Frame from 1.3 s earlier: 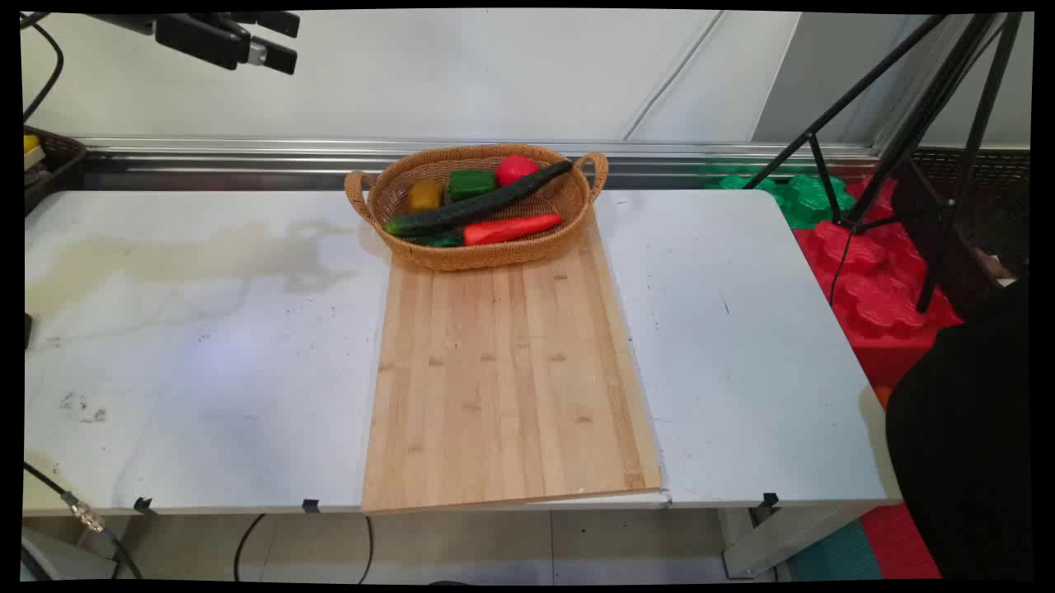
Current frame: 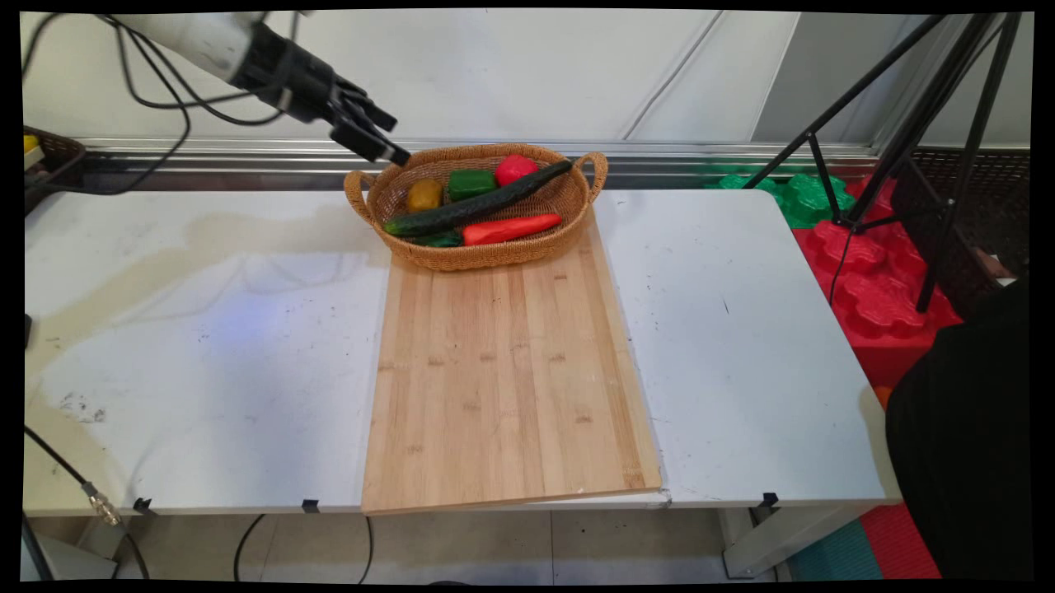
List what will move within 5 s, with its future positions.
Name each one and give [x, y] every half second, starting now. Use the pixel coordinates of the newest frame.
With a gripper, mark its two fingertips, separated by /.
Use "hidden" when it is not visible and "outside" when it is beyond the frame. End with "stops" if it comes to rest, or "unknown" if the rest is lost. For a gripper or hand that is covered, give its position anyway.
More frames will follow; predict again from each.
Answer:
long dark green cucumber: [476, 204] [476, 204] [476, 204] [476, 204] [476, 204] [476, 195] [472, 161] [464, 167] [458, 239] [457, 290] [455, 316]
black robot gripper: [407, 160]/[396, 124] [434, 197]/[420, 163] [443, 217]/[433, 186] [450, 219]/[441, 194] [457, 221]/[449, 202] [457, 208]/[450, 192] [448, 177]/[443, 161] [425, 182]/[429, 163] [417, 254]/[422, 232] [431, 305]/[433, 283] [435, 333]/[435, 311]

